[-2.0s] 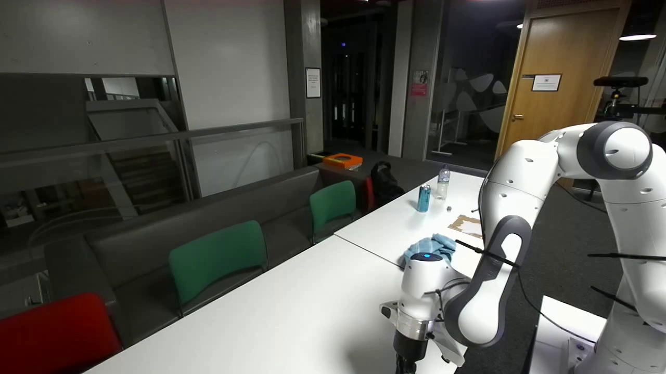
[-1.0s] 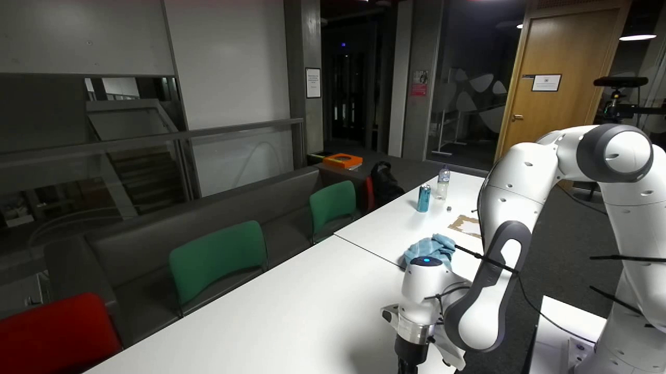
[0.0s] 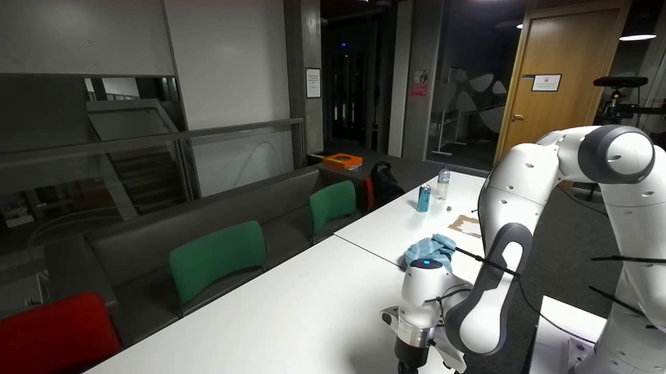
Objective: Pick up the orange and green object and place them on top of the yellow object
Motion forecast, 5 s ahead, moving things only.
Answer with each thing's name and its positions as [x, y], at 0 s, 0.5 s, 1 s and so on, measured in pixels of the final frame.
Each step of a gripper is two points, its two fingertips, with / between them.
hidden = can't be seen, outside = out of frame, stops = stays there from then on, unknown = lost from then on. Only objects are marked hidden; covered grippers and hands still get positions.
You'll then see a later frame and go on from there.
green block: hidden hidden [396, 373] [400, 359] [405, 342] [405, 336] [404, 333] [404, 332] [404, 331] [403, 322] [403, 301]
gripper: outside outside outside [407, 360]/outside [416, 337]/[415, 354] [411, 323]/[409, 339] [412, 325]/[410, 341] [413, 326]/[410, 343] [413, 327]/[410, 343] [412, 317]/[408, 333] [412, 298]/[408, 312]

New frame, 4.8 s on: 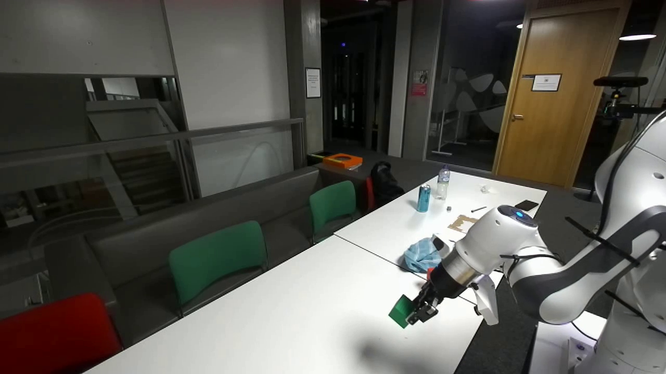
green block: [403, 311] [404, 288] [409, 275] [409, 271] [409, 265] [412, 260] [416, 261] [417, 262] [420, 260] [425, 255] [431, 255]
gripper: [412, 306]/[408, 320] [413, 283]/[408, 295] [417, 270]/[412, 283] [417, 272]/[412, 285] [418, 262]/[411, 273] [423, 247]/[413, 253] [429, 256]/[416, 256] [428, 264]/[415, 263] [429, 263]/[416, 262] [433, 256]/[419, 252] [441, 254]/[427, 248]

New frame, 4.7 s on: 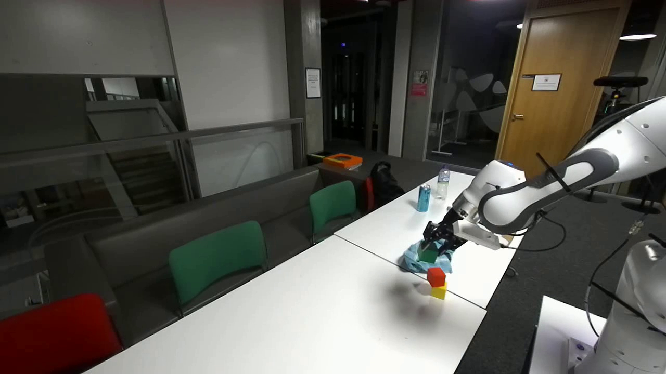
green block: [428, 251] [433, 257] [439, 263] stops
gripper: [436, 254]/[422, 249] [445, 255]/[431, 249] [448, 262]/[435, 255] [451, 270]/[437, 264] [450, 271]/[436, 265] [448, 267]/[434, 262] stops

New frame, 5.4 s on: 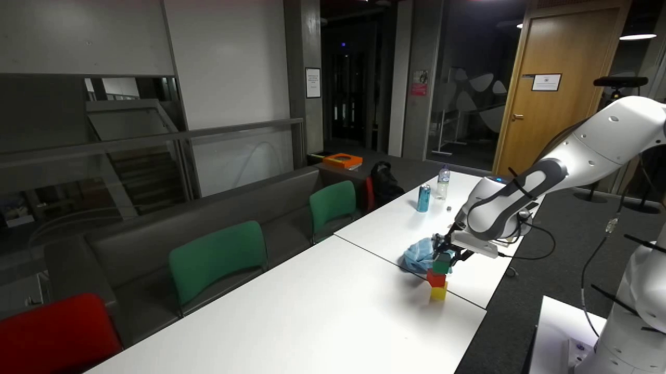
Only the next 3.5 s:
gripper: [448, 265]/[434, 260] [447, 265]/[433, 259] [448, 267]/[434, 261] [448, 268]/[434, 263] [453, 268]/[430, 258] [452, 257]/[430, 247] [449, 242]/[428, 231] [449, 242]/[428, 231]

